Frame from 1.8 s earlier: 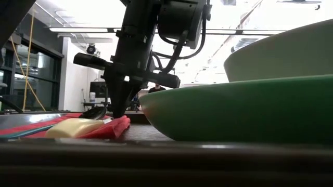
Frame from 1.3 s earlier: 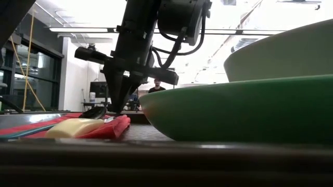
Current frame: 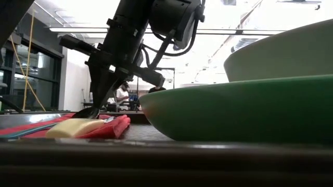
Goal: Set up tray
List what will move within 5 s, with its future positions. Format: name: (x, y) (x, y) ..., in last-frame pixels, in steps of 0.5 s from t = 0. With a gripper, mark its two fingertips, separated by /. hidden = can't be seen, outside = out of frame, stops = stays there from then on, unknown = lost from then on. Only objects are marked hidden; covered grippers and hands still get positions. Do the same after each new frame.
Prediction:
robot's left gripper: (96, 106)/(100, 107) (108, 108)/(112, 109) (98, 111)/(102, 112) (93, 109)/(97, 111) (85, 106)/(89, 108) (89, 97)/(93, 99) (99, 86)/(103, 87) (107, 77)/(109, 78) (116, 82)/(117, 82) (90, 69)/(90, 69) (94, 58)/(94, 57)
robot's right gripper: outside outside outside outside outside outside outside outside outside (141, 39)/(141, 39) (123, 87)/(123, 87)

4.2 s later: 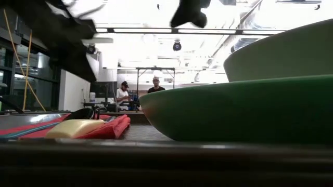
red cloth napkin: (80, 128) (80, 128) (80, 128) (80, 128) (82, 128) (84, 129) (87, 129) (93, 129) stops
spoon with blue handle: (53, 123) (53, 123) (53, 123) (53, 123) (54, 123) (60, 123) (66, 123) (71, 124) stops
fork with blue handle: (60, 124) (60, 124) (60, 124) (60, 124) (61, 124) (67, 124) (72, 125) (78, 125) stops
knife with cream handle: (77, 127) (77, 127) (77, 127) (77, 127) (76, 128) (63, 128) (49, 128) (62, 128) stops
robot's left gripper: (98, 82)/(100, 81) (94, 60)/(94, 59) (93, 58)/(94, 57) (95, 56)/(95, 55) (95, 56)/(95, 55) (95, 55)/(95, 54) (95, 55)/(95, 54) (99, 46)/(99, 45) (91, 33)/(91, 32) (88, 36)/(88, 35) (94, 44)/(94, 44)
robot's right gripper: (172, 23)/(172, 23) (131, 67)/(131, 67) (121, 100)/(121, 100) (116, 108)/(116, 108) (125, 122)/(125, 122) (135, 130)/(135, 130) (138, 131)/(138, 131) (141, 88)/(141, 88) (172, 5)/(172, 5) outside (242, 22)/(242, 22)

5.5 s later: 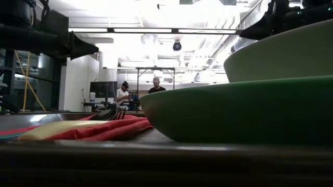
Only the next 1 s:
robot's left gripper: (98, 50)/(99, 49) (98, 53)/(99, 52) (95, 73)/(95, 72)
robot's right gripper: (238, 34)/(238, 34) (238, 46)/(238, 46) (238, 48)/(238, 48)

